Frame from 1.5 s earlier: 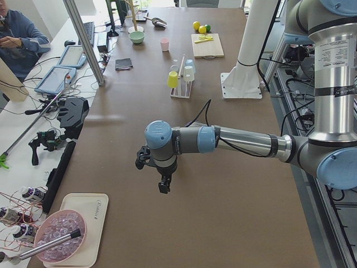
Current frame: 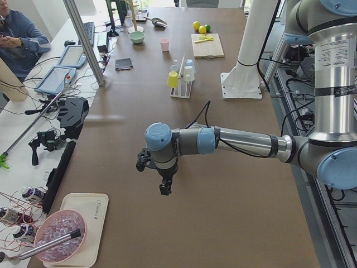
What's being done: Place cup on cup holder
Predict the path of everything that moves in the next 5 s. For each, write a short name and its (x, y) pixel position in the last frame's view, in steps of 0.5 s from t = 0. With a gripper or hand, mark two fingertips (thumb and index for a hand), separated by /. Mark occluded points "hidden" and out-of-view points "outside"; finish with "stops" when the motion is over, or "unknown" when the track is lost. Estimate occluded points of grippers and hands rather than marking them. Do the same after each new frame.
robot's left gripper: (169, 192)/(174, 172) (169, 192)/(175, 172) (164, 190)/(170, 170) (142, 169)/(149, 152) (133, 154)/(143, 140) (133, 143)/(142, 130) (133, 138)/(144, 128) (139, 139)/(149, 129) (146, 136)/(155, 126) (151, 139)/(160, 128) (153, 142)/(162, 131)
robot's right gripper: (179, 13)/(180, 9) (178, 13)/(180, 9) (178, 13)/(180, 9) (178, 13)/(180, 9) (178, 13)/(179, 10) (170, 17)/(170, 13) (160, 23)/(161, 19) (153, 29)/(153, 25) (147, 35)/(148, 31) (147, 41)/(148, 36) (153, 49)/(153, 44)

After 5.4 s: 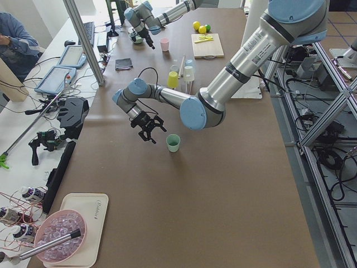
green cup: (173, 143) (173, 143) (173, 143) (173, 143) (173, 143) (169, 141) (162, 138) (156, 133) (154, 121) (152, 108) (155, 94)
pink cup: (165, 45) (165, 45) (165, 45) (165, 45) (165, 45) (165, 45) (165, 45) (165, 45) (165, 45) (163, 43) (156, 36)
robot's left gripper: (156, 143)/(166, 132) (161, 144)/(170, 133) (165, 146)/(174, 136) (168, 149)/(178, 139) (170, 150)/(180, 140) (172, 150)/(179, 143) (168, 150)/(175, 143) (153, 141)/(160, 134) (147, 129)/(154, 121) (148, 114)/(155, 106) (151, 97)/(158, 90)
robot's right gripper: (154, 51)/(153, 46) (155, 52)/(154, 48) (158, 54)/(157, 49) (160, 53)/(159, 48) (163, 52)/(161, 48) (166, 53)/(163, 48) (166, 52)/(163, 47) (167, 52)/(164, 47) (168, 52)/(165, 48) (168, 51)/(166, 48) (163, 44)/(161, 41)

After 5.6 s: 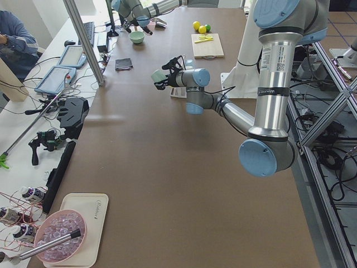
green cup: (159, 77) (172, 72) (179, 70) (186, 67) (191, 65) (189, 65) (187, 65) stops
pink cup: (147, 27) (148, 22) (150, 27) (152, 33) (154, 39) (157, 44) (159, 49) (161, 52) (165, 54) (168, 54) (170, 55)
robot's left gripper: (155, 84)/(162, 78) (166, 80)/(172, 73) (181, 73)/(187, 66) (189, 72)/(194, 66) (187, 71)/(193, 65) (183, 71)/(189, 65) (182, 71)/(187, 66) stops
robot's right gripper: (152, 35)/(150, 33) (149, 30)/(146, 27) (151, 31)/(148, 29) (152, 39)/(148, 37) (152, 44)/(147, 42) (153, 48)/(148, 47) (154, 48)/(149, 48) (157, 49)/(150, 50) (161, 50)/(154, 52) (169, 50)/(161, 52) (169, 51)/(161, 54)

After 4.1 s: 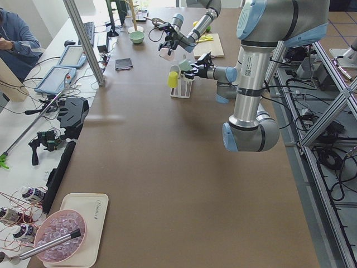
green cup: (185, 65) (185, 66) (185, 68) (186, 76) (187, 81) stops
pink cup: (166, 54) (169, 54) (171, 55) (171, 56) (171, 57) (172, 58) (173, 60) (175, 62) stops
hand on the right: (3, 38)/(0, 41) (3, 38)/(0, 42) (3, 39)/(0, 42) (3, 39)/(0, 42) (3, 39)/(0, 42) (4, 39)/(0, 42) (4, 38)/(0, 42) (3, 38)/(0, 41) (3, 36)/(0, 39) (4, 34)/(0, 36) (4, 32)/(0, 33)
robot's left gripper: (181, 72)/(186, 66) (181, 73)/(186, 67) (181, 73)/(186, 68) (181, 75)/(188, 67) (180, 74)/(187, 66) (170, 74)/(178, 67) (156, 88)/(165, 79) (147, 113)/(154, 102) (142, 145)/(144, 131) (139, 173)/(139, 157) (141, 207)/(141, 186)
robot's right gripper: (164, 51)/(156, 53) (169, 50)/(161, 52) (169, 51)/(161, 54) (168, 53)/(161, 55) (169, 54)/(162, 56) (172, 55)/(164, 58) (173, 55)/(165, 57) (173, 53)/(164, 56) (170, 48)/(159, 51) (159, 41)/(150, 43) (146, 38)/(140, 37)

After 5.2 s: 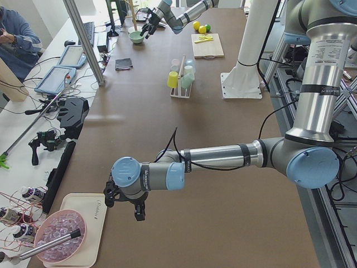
hand on the left: (3, 35)/(9, 39) (4, 36)/(9, 40) (10, 38)/(15, 43) outside outside outside outside outside outside outside outside
hand on the right: (4, 31)/(0, 32) (4, 33)/(1, 34) (10, 36)/(6, 40) (18, 50)/(17, 55) (24, 63)/(26, 69) stops
robot's left gripper: (143, 214)/(142, 192) (137, 207)/(137, 186) (132, 202)/(135, 181) (135, 194)/(139, 174) (150, 199)/(153, 178) (154, 201)/(157, 181) (156, 202)/(158, 181) (158, 198)/(159, 178) (161, 198)/(163, 177) (164, 200)/(167, 180) (165, 200)/(168, 180)
robot's right gripper: (144, 39)/(140, 37) (143, 40)/(142, 37) (152, 36)/(153, 33) (162, 28)/(164, 22) (171, 18)/(173, 13) (179, 13)/(181, 9) stops

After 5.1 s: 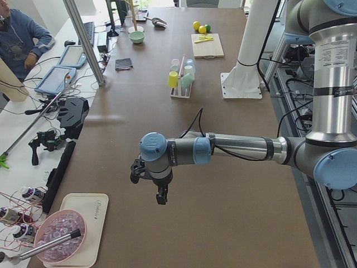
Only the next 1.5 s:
hand on the right: (25, 63)/(27, 69) (19, 46)/(20, 48) (14, 30)/(13, 27) (8, 13)/(5, 7)

